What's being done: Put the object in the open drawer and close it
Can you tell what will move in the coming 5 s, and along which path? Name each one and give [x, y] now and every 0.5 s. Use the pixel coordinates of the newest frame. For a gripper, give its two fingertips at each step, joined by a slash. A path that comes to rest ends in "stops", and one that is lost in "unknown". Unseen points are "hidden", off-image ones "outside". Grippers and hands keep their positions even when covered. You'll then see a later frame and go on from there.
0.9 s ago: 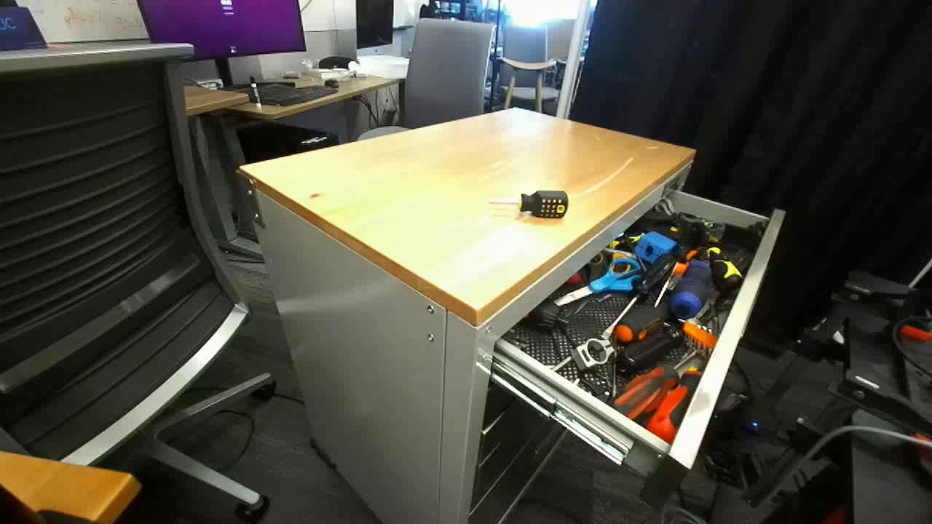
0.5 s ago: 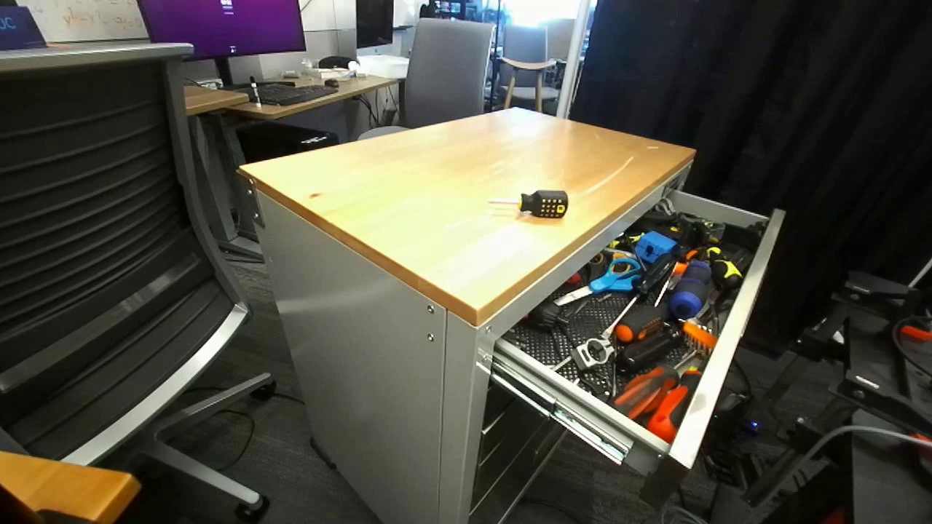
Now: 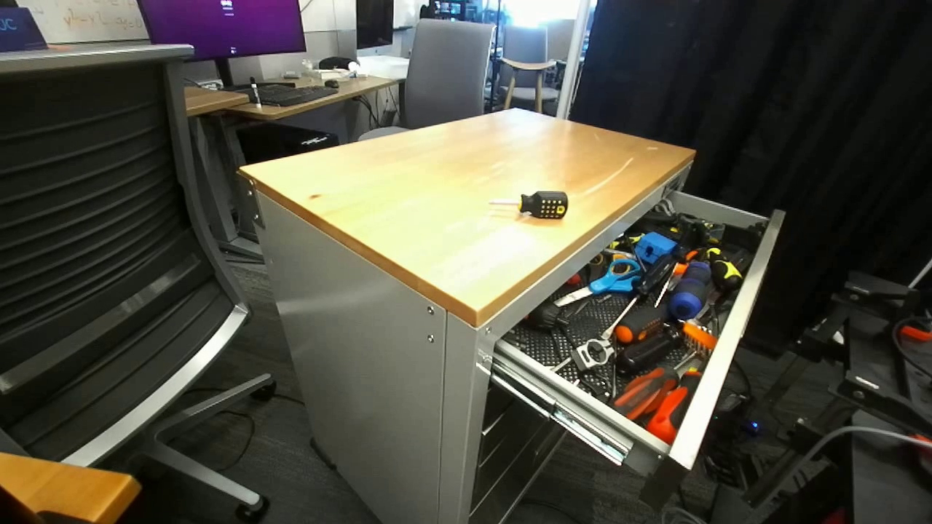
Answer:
stubby black and yellow screwdriver: [536, 204] [536, 204] [536, 204] [536, 204] [546, 205] [607, 218] [647, 257] [640, 285] [636, 298] [630, 295] [615, 289]
metal tool drawer: [641, 320] [641, 320] [641, 320] [641, 320] [641, 320] [641, 320] [641, 320] [641, 320] [641, 320] [635, 318] [622, 314]
gripper: outside [747, 96]/[746, 98] [601, 157]/[584, 179] [562, 188]/[545, 212] [558, 203]/[549, 217] [635, 209]/[627, 221] [688, 205]/[677, 219] [768, 222]/[754, 237] [836, 270]/[823, 283] [794, 302]/[792, 305] [758, 298]/[757, 302]

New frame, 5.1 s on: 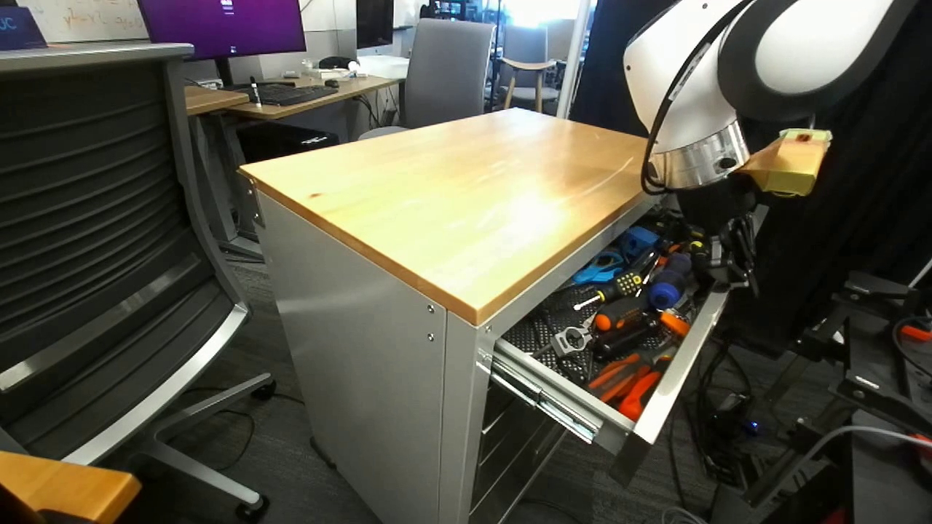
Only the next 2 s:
metal tool drawer: [620, 313] [593, 307] [567, 302] stops
gripper: [750, 295]/[749, 299] [682, 272]/[681, 277] [634, 252]/[632, 264] [627, 245]/[624, 260] [663, 159]/[653, 188]

